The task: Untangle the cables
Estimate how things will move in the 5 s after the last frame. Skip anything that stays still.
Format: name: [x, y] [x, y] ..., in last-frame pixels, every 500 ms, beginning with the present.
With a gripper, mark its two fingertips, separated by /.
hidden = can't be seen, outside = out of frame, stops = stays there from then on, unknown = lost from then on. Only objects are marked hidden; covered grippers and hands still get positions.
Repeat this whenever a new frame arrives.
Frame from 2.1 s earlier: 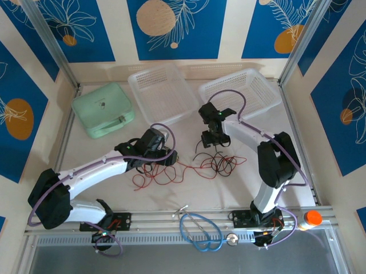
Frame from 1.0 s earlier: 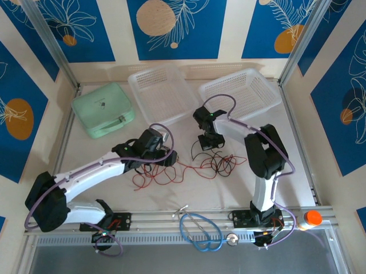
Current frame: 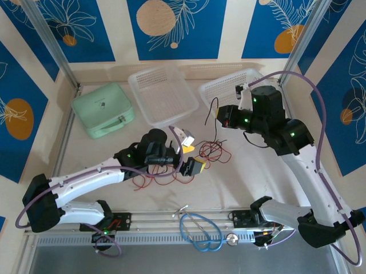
black cable: [212, 127] [212, 127] [215, 129] [211, 132] [199, 135] [186, 138] [181, 139] [181, 136] [182, 131] [191, 124] [200, 118]
red cable: [197, 160] [197, 159] [191, 159] [186, 161] [182, 164] [179, 168] [177, 169] [177, 169] [177, 169] [178, 167] [178, 165]
red cable: [215, 152] [214, 150] [202, 151] [194, 154] [190, 160] [186, 165] [184, 168] [184, 168] [184, 167] [186, 164] [186, 161]
coiled black cable: [210, 150] [209, 148] [197, 149] [189, 152] [185, 156] [182, 160] [180, 162] [180, 162] [181, 161] [185, 158] [186, 155]
robot's left gripper: [194, 149]/[204, 163] [199, 149]/[212, 160] [199, 150]/[200, 151] [175, 155]/[176, 156] [166, 162]/[170, 164] [160, 154]/[173, 159] [157, 149]/[171, 154] [155, 149]/[169, 154] [158, 149]/[169, 154] [174, 143]/[181, 149] [177, 141]/[183, 154]
robot's right gripper: [218, 112]/[218, 112] [217, 114]/[217, 114] [229, 115]/[229, 115] [248, 105]/[248, 105] [240, 105]/[240, 105] [193, 131]/[204, 135] [177, 127]/[188, 125] [186, 122]/[186, 122] [188, 109]/[188, 109] [204, 101]/[204, 101] [209, 102]/[209, 102]

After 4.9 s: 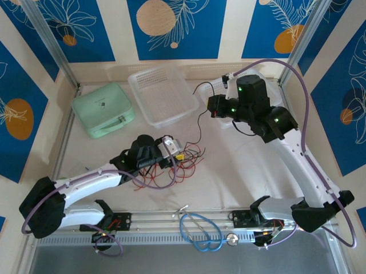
black cable: [199, 119] [206, 117] [214, 115] [216, 118] [205, 134] [204, 133] [207, 134] [215, 128] [218, 124] [223, 117] [239, 101]
red cable: [178, 166] [174, 164] [169, 161] [166, 160] [164, 165] [164, 163] [165, 163] [169, 166] [166, 164] [164, 163] [162, 163]
red cable: [188, 161] [182, 159] [176, 157] [172, 156] [173, 164] [171, 162] [174, 161] [182, 163] [182, 164] [181, 167] [179, 169]
coiled black cable: [188, 156] [181, 154] [175, 152] [170, 151] [170, 160] [168, 155] [176, 158] [179, 159] [176, 159] [174, 159] [171, 160]
coiled black cable: [157, 163] [156, 160] [155, 158] [155, 155] [156, 158] [156, 156] [156, 155] [159, 157] [159, 156] [158, 155] [156, 155]
robot's left gripper: [175, 141]/[182, 154] [190, 137]/[197, 154] [192, 133]/[192, 133] [178, 122]/[178, 122] [172, 155]/[172, 155] [170, 128]/[170, 128] [166, 133]/[169, 138] [171, 140]/[182, 155] [179, 162]/[189, 178] [185, 164]/[186, 166] [175, 165]/[176, 165]
robot's right gripper: [209, 102]/[209, 102] [214, 90]/[214, 90] [233, 95]/[233, 95] [241, 105]/[241, 105] [220, 125]/[221, 125] [220, 124]/[220, 124] [223, 123]/[223, 123] [239, 111]/[239, 111] [240, 103]/[240, 103] [244, 98]/[244, 98] [270, 76]/[270, 76]

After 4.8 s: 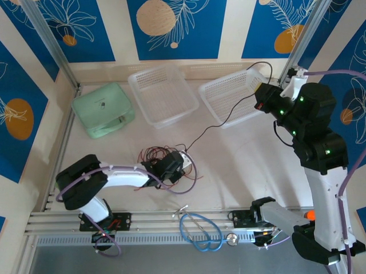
black cable: [229, 111] [254, 84] [261, 66] [257, 55] [236, 98] [233, 106] stops
red cable: [163, 163] [160, 163] [160, 163] [161, 163] [161, 163] [161, 163] [161, 163] [161, 161] [166, 149] [168, 141] [169, 132]
coiled black cable: [173, 160] [169, 160] [168, 160] [169, 160] [169, 160] [170, 161] [170, 162] [169, 159] [179, 162] [188, 166] [188, 166]
coiled black cable: [157, 155] [154, 156] [153, 156] [149, 168] [147, 166] [146, 163] [147, 159] [148, 157] [151, 155] stops
robot's left gripper: [180, 165]/[180, 165] [171, 167]/[172, 167] [168, 160]/[177, 170] [163, 145]/[180, 159] [153, 144]/[171, 155] [146, 151]/[161, 154] [151, 155]/[160, 156] [155, 154]/[155, 154] [160, 133]/[160, 133] [161, 129]/[161, 129] [161, 119]/[161, 119]
robot's right gripper: [261, 85]/[261, 85] [282, 60]/[282, 60] [281, 43]/[282, 43] [271, 32]/[271, 32] [248, 78]/[249, 78] [242, 83]/[252, 86] [236, 93]/[245, 95] [234, 115]/[238, 115] [197, 145]/[204, 148] [176, 147]/[184, 151] [179, 161]/[189, 157]

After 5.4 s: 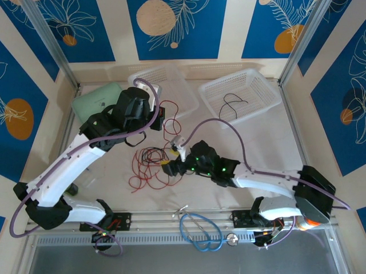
red cable: [170, 123] [168, 114] [164, 93] [170, 101] [177, 114] [181, 117] [182, 117] [183, 118] [180, 115] [181, 118] [182, 121]
red cable: [181, 164] [183, 164] [192, 161] [200, 159] stops
coiled black cable: [188, 166] [188, 165] [193, 163] [198, 163] stops
robot's left gripper: [163, 110]/[163, 110] [161, 106]/[161, 106] [150, 74]/[150, 74] [161, 82]/[161, 82] [173, 104]/[173, 104] [176, 104]/[176, 104] [177, 108]/[177, 108] [176, 105]/[176, 105] [171, 103]/[172, 103] [173, 105]/[173, 105] [175, 104]/[175, 104]
robot's right gripper: [162, 162]/[171, 151] [160, 149]/[161, 149] [196, 143]/[197, 143] [199, 146]/[213, 144] [186, 122]/[201, 118] [185, 124]/[196, 121] [184, 123]/[191, 122] [185, 128]/[191, 128] [199, 132]/[202, 133] [200, 121]/[209, 124] [189, 125]/[194, 127]

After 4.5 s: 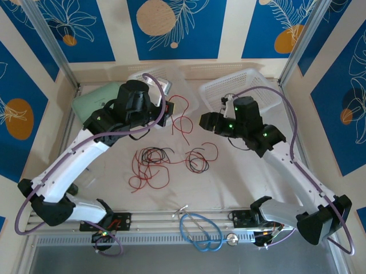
red cable: [181, 118] [182, 121] [184, 124] [182, 115] [180, 98] [177, 82] [173, 100] [169, 108] stops
robot's left gripper: [173, 105]/[173, 105] [175, 104]/[175, 104] [168, 108]/[169, 108] [177, 105]/[177, 105] [169, 88]/[169, 88] [159, 66]/[160, 66] [162, 87]/[162, 87] [155, 90]/[174, 91] [158, 74]/[180, 80] [152, 99]/[173, 106] [150, 102]/[171, 110]
robot's right gripper: [200, 121]/[209, 124] [189, 125]/[194, 127] [203, 130]/[204, 130] [204, 143]/[204, 143] [215, 148]/[215, 150] [228, 149]/[228, 154] [238, 154]/[242, 161] [221, 154]/[232, 159] [204, 159]/[213, 161] [201, 161]/[206, 161] [202, 160]/[208, 160]

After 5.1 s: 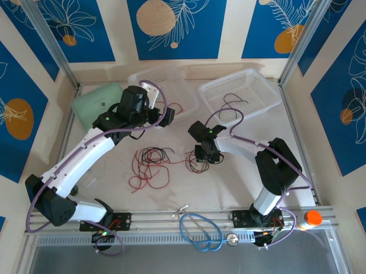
red cable: [201, 157] [203, 148] [206, 139] [207, 131] [208, 125] [208, 121] [207, 117] [193, 99] [172, 90] [162, 109] [162, 110]
robot's left gripper: [150, 104]/[171, 111] [155, 107]/[175, 115] [181, 137]/[193, 154] [188, 143]/[199, 163] [200, 138]/[212, 158] [182, 143]/[197, 161] [182, 141]/[197, 161] [175, 140]/[193, 159] [165, 145]/[183, 162] [168, 147]/[185, 164] [187, 152]/[198, 161]
robot's right gripper: [202, 160]/[208, 161] [205, 160]/[205, 160] [217, 133]/[218, 133] [222, 123]/[223, 123] [222, 118]/[222, 118] [223, 115]/[223, 115] [221, 114]/[221, 114] [203, 86]/[203, 86] [178, 75]/[178, 75] [172, 85]/[180, 89] [206, 95]/[213, 96]

